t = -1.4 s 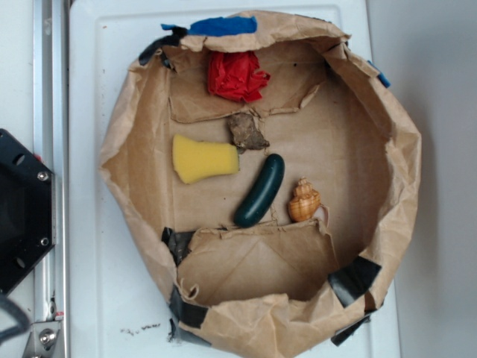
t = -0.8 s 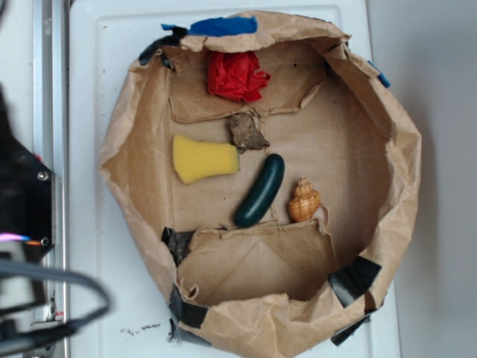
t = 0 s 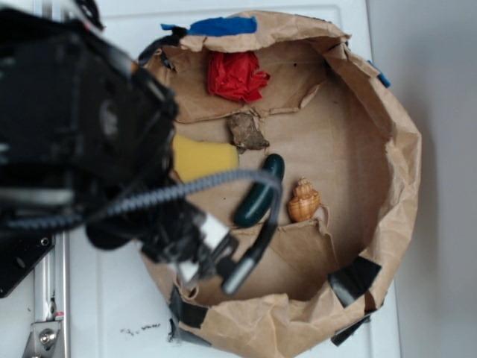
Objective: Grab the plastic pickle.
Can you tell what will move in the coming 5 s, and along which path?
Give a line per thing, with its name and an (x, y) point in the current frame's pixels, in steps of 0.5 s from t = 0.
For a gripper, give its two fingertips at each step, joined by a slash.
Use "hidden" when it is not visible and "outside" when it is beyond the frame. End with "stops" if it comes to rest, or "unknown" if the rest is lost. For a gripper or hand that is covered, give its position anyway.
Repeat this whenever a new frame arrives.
orange spiral seashell: (306, 207) (306, 207) (306, 207) (306, 207) (306, 207) (306, 207) (306, 207) (306, 207) (309, 204) (313, 200) (317, 197)
black robot gripper: (101, 168)/(153, 209) (105, 154)/(157, 195) (160, 151)/(212, 192) (236, 163)/(286, 202) (240, 160)/(291, 199) (239, 162)/(290, 201) (224, 172)/(274, 210) (231, 172)/(282, 209) (238, 175)/(282, 207) (244, 180)/(279, 204) (250, 185)/(277, 201)

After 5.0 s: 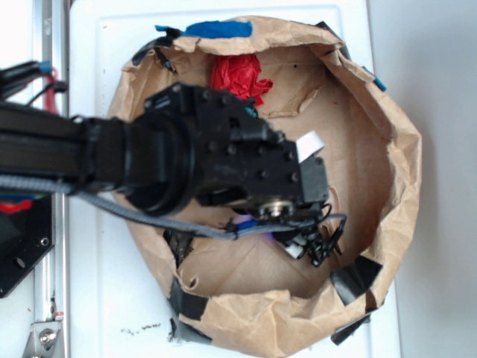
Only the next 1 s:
black robot gripper: (250, 185)/(277, 201) (236, 176)/(264, 192) (222, 168)/(251, 183)

